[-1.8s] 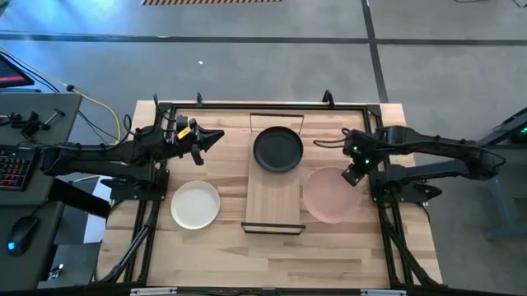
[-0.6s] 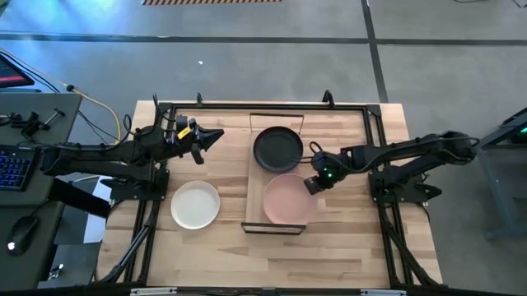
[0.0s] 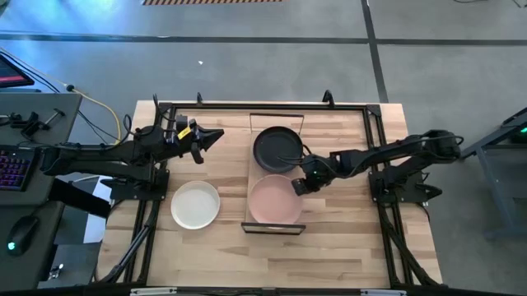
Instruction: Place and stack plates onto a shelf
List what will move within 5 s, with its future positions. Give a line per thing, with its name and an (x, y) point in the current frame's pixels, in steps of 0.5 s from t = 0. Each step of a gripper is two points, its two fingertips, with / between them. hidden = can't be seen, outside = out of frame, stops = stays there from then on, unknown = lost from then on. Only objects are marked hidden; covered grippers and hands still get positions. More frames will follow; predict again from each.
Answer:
robot's left gripper: (224, 131)/(224, 131) (224, 131)/(224, 131) (224, 131)/(224, 131) (224, 132)/(224, 133) (225, 134)/(225, 135) (225, 134)/(225, 135) (225, 134)/(225, 135) (225, 134)/(225, 135) (211, 138)/(215, 141) (198, 173)/(203, 181) (201, 177)/(204, 186)
robot's right gripper: (297, 192)/(297, 192) (298, 194)/(298, 194) (297, 185)/(303, 183) (303, 158)/(306, 152) (301, 148)/(302, 143) (302, 148)/(302, 147) (313, 145)/(313, 145) (312, 150)/(312, 150) stops

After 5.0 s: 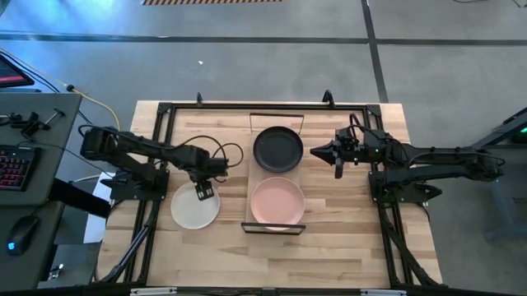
white plate: (195, 205) (195, 205) (207, 200) (220, 178) (238, 162) (260, 173) (278, 194) (278, 198) stops
robot's left gripper: (201, 177)/(204, 186) (203, 179)/(205, 187) (200, 180)/(200, 180) (203, 154)/(203, 154) (218, 140)/(218, 140) (244, 152)/(244, 152) (263, 172)/(263, 172) (266, 176)/(266, 176) (267, 176)/(267, 176) (266, 177)/(267, 177) (267, 168)/(269, 174)

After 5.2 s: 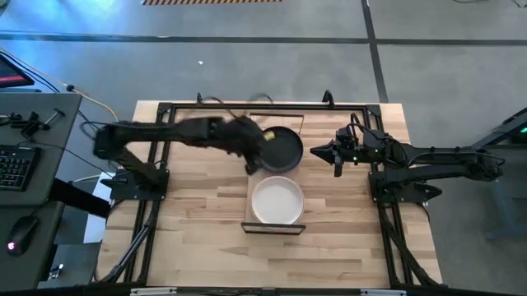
robot's left gripper: (262, 151)/(264, 157) (244, 141)/(245, 141) (230, 142)/(230, 142) (229, 141)/(229, 141) (226, 138)/(226, 138) (212, 142)/(212, 142) (203, 148)/(203, 148) (198, 151)/(198, 151) (205, 158)/(205, 158) (208, 160)/(208, 160) (209, 161)/(209, 161)
robot's right gripper: (311, 151)/(311, 151) (311, 148)/(311, 148) (311, 147)/(311, 147) (311, 147)/(311, 147) (311, 147)/(311, 147) (311, 147)/(311, 147) (311, 147)/(311, 147) (311, 148)/(311, 148) (311, 150)/(311, 150) (311, 157)/(311, 157) (328, 160)/(328, 160)

